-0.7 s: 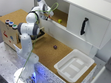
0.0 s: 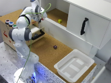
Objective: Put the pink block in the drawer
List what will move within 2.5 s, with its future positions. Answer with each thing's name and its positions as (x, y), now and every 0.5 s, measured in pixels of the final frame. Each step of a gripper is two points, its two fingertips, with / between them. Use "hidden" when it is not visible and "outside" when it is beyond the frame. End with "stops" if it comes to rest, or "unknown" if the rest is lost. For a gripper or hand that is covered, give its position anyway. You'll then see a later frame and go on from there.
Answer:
pink block: (42, 19) (38, 23) (33, 26) hidden hidden hidden
gripper: (43, 17)/(42, 17) (38, 20)/(36, 20) (35, 25)/(33, 25) (32, 26)/(30, 27) (30, 29)/(28, 29) (29, 30)/(27, 31)

